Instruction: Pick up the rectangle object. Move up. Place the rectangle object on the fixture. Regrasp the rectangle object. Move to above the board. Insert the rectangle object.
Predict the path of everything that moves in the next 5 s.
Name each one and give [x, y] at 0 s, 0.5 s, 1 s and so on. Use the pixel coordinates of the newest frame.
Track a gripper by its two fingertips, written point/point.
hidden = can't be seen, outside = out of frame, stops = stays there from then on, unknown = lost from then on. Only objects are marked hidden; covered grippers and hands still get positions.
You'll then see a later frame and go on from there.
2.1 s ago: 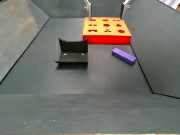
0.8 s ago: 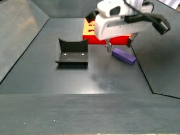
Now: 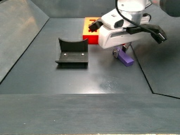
purple rectangular block: [124, 56] [124, 56] [125, 55] [126, 52] [129, 44] [132, 30] [134, 17] [125, 14] [111, 14] [98, 14] [87, 15]
gripper: [114, 57]/[123, 54] [116, 57]/[123, 55] [116, 56]/[123, 54] [117, 51]/[124, 49] [119, 43]/[126, 41] [121, 32]/[129, 30] [125, 16]/[133, 15] [115, 14]/[125, 14] [102, 13]/[113, 14] [91, 13]/[102, 14] [80, 13]/[91, 14]

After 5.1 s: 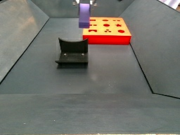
purple rectangular block: [84, 16] [75, 16] [73, 25] [74, 40] [73, 47] [73, 48] stops
gripper: [78, 13]/[89, 14] [69, 12]/[80, 13] [67, 18]/[78, 18] [68, 36]/[77, 35] [68, 45]/[77, 45] [62, 45]/[82, 44] [59, 32]/[81, 32] [57, 16]/[80, 16] [59, 4]/[82, 3] [59, 5]/[82, 3] [59, 6]/[82, 4]

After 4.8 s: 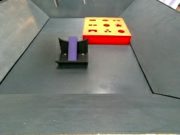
purple rectangular block: [73, 48] [73, 48] [73, 48] [73, 48] [73, 48] [73, 48] [73, 48] [73, 46] [71, 34] [69, 18] [68, 5]
gripper: [59, 6]/[82, 4] [59, 6]/[83, 4] [59, 5]/[84, 3] [59, 3]/[84, 2] [61, 14]/[85, 12] [63, 31]/[85, 29] [64, 43]/[85, 42] [69, 44]/[78, 43] [66, 30]/[76, 29] [64, 14]/[75, 13] outside

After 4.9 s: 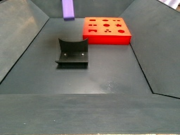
purple rectangular block: [68, 5] hidden hidden hidden hidden hidden [90, 0] [91, 1] [92, 6] [92, 12] [91, 16]
gripper: outside outside outside outside outside outside outside outside [88, 3]/[95, 3] [90, 8]/[96, 8] [87, 12]/[94, 12]

